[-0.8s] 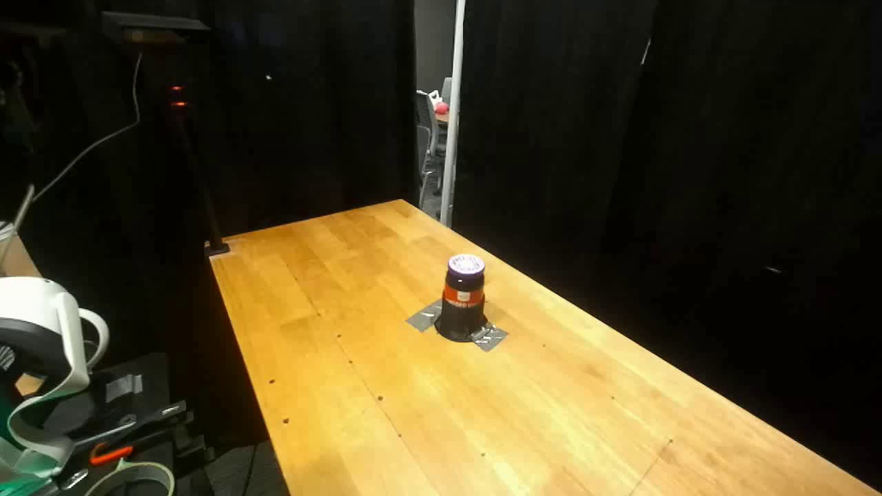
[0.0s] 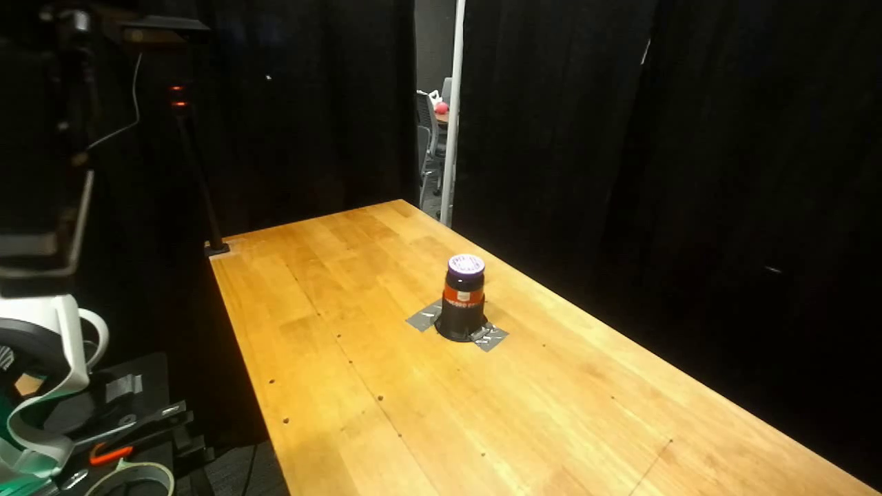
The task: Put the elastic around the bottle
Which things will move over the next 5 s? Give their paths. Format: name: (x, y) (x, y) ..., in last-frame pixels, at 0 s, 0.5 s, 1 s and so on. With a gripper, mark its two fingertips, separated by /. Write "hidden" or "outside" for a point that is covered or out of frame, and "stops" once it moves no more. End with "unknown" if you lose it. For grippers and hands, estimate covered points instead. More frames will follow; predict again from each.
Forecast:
thin white elastic band: (47, 230) (275, 189) (393, 191) (437, 210) (462, 229) (480, 248) (477, 264) (479, 268) (480, 273) stops
gripper: (32, 298)/(63, 208) (316, 210)/(280, 187) (421, 212)/(380, 196) (460, 226)/(422, 211) (484, 246)/(448, 230) (499, 263)/(464, 246) (495, 280)/(461, 262) (492, 285)/(459, 266) (497, 287)/(464, 267) stops

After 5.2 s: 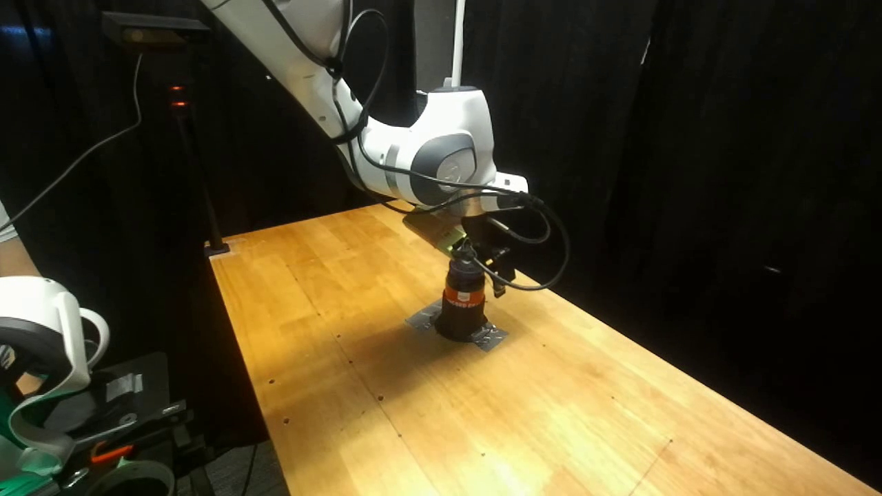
thin white elastic band: (481, 278) (480, 280) (469, 278) (458, 277) (453, 281) (451, 278) (448, 274) (450, 275) (454, 277) (454, 278) (461, 278)
gripper: (499, 294)/(469, 273) (497, 295)/(469, 273) (482, 295)/(455, 271) (461, 303)/(434, 277) (440, 306)/(424, 290) (425, 290)/(425, 290) (418, 264)/(417, 263) (421, 274)/(420, 273) stops

